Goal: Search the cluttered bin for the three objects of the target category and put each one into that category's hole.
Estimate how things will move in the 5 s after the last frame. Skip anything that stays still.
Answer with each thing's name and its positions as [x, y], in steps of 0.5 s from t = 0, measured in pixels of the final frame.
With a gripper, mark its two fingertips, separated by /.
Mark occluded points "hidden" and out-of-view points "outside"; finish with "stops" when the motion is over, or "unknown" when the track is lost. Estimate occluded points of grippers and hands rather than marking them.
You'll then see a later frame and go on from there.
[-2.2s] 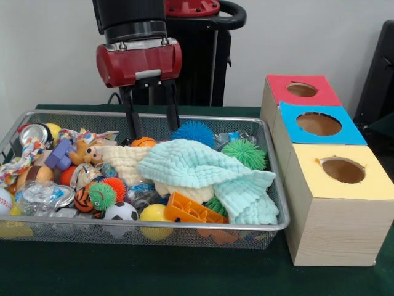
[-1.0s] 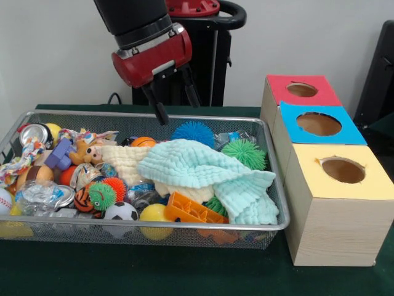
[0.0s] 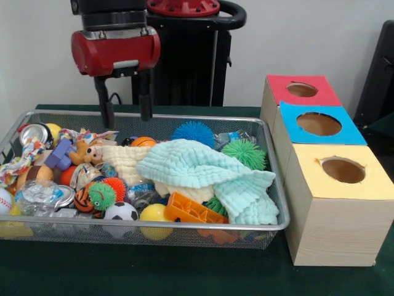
gripper: [142, 121]/[115, 128] [117, 121]/[87, 123] [92, 133]/[59, 132] [78, 156]/[45, 156] [84, 176]/[54, 179] [85, 186]/[58, 190] [84, 191]/[57, 195] [88, 194]/[62, 198] [79, 192]/[54, 195] [67, 183]/[41, 183] [60, 175]/[37, 175]

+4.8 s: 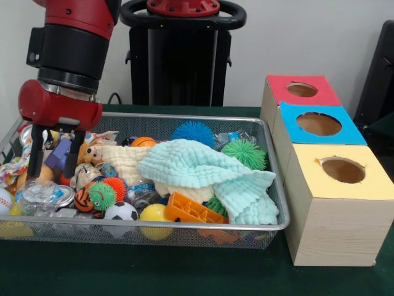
gripper: [63, 177]/[37, 177] [57, 173]/[36, 173] [47, 172]/[27, 173] [49, 172]/[30, 174] [51, 176]/[32, 179] [51, 176]/[32, 178] [52, 177]/[33, 179] [59, 177]/[40, 178] [70, 173]/[52, 173] [65, 170]/[47, 170] [63, 169]/[45, 169]

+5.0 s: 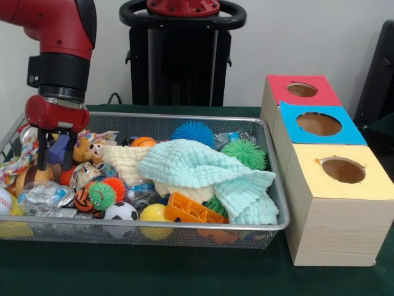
crushed clear plastic bottle: [42, 197] [42, 197] [42, 197] [42, 197] [42, 197] [42, 197] [46, 197] [52, 198] stops
purple toy block: [60, 150] [60, 150] [60, 150] [60, 150] [61, 144] [62, 141] [62, 141] stops
gripper: [63, 169]/[45, 169] [58, 163]/[39, 163] [60, 154]/[41, 152] [62, 154]/[43, 153] [61, 160]/[43, 160] [58, 167]/[39, 168] [58, 177]/[38, 177] [61, 183]/[42, 184] [69, 185]/[50, 186] stops

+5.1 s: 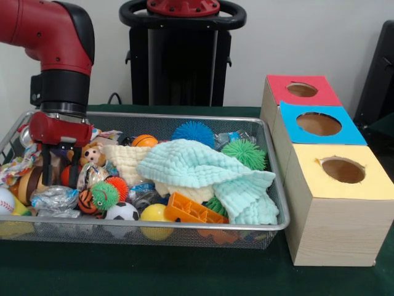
crushed clear plastic bottle: [55, 199] [52, 201] [51, 202] [51, 202] [51, 202] [51, 201] [46, 200] [35, 206] [32, 208] [17, 207] [16, 208]
gripper: [69, 184]/[51, 184] [66, 186]/[48, 186] [64, 188]/[46, 188] [64, 188]/[47, 188] [65, 188]/[47, 189] [65, 188]/[47, 188] [62, 188]/[53, 188] [47, 195]/[47, 195] [43, 200]/[43, 200] [48, 202]/[32, 202] [48, 203]/[30, 202]

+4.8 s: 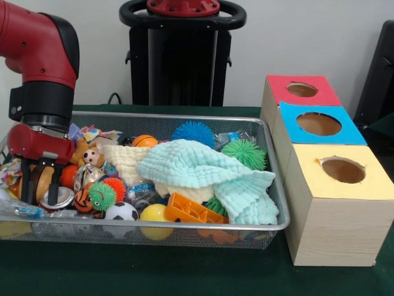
crushed clear plastic bottle: [17, 207] [16, 208] [17, 206] [22, 201] [31, 198] [33, 198] [31, 197] [28, 197] [46, 186] [70, 164] [107, 111]
gripper: [48, 203]/[30, 202] [47, 203]/[29, 203] [47, 203]/[25, 202] [41, 202]/[15, 201] [41, 205]/[14, 203] [43, 208]/[17, 206] [27, 205]/[23, 205] [27, 205]/[22, 205] [35, 198]/[30, 198] [68, 172]/[63, 171] [95, 114]/[91, 114]

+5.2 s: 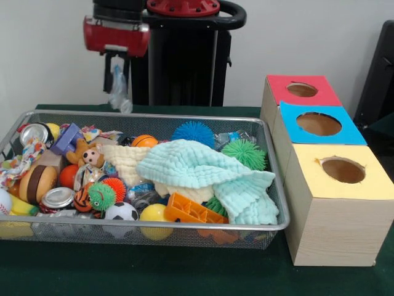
crushed clear plastic bottle: [120, 90] [191, 67] [252, 57] [294, 52] [315, 47] [314, 55] [312, 69] [313, 77] [310, 87] [307, 98] [310, 101]
gripper: [109, 97]/[105, 97] [178, 71]/[174, 71] [242, 61]/[239, 61] [290, 53]/[287, 54] [310, 48]/[307, 48] [307, 53]/[304, 53] [304, 71]/[301, 71] [305, 78]/[301, 79] [303, 89]/[299, 89] [300, 101]/[296, 101] [302, 103]/[298, 104]

